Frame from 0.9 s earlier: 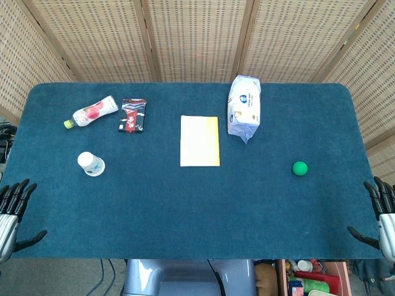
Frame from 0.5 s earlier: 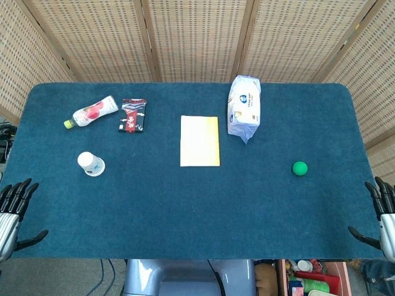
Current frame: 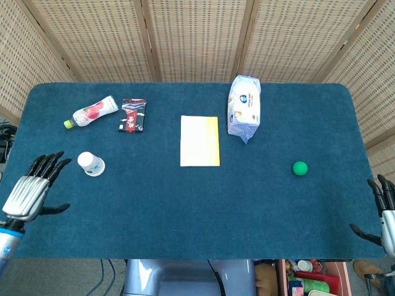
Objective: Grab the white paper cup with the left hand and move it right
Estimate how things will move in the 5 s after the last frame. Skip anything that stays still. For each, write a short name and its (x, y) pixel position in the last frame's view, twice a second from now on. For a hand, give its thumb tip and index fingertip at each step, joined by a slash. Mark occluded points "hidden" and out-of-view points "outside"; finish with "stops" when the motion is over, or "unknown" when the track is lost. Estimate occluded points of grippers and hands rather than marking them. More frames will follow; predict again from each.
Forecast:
white paper cup: (91, 164) (91, 164) (91, 164) (91, 164) (91, 164) (91, 163) (88, 158) (97, 159) (107, 162) (112, 165) (113, 166)
left robot hand: (69, 205)/(71, 160) (81, 182)/(82, 149) (85, 172)/(85, 146) (83, 170)/(82, 147) (84, 169)/(83, 151) (83, 166)/(83, 151) (81, 162)/(81, 147) (89, 164)/(89, 147) (98, 166)/(99, 150) (103, 168)/(102, 144) (102, 167)/(99, 129)

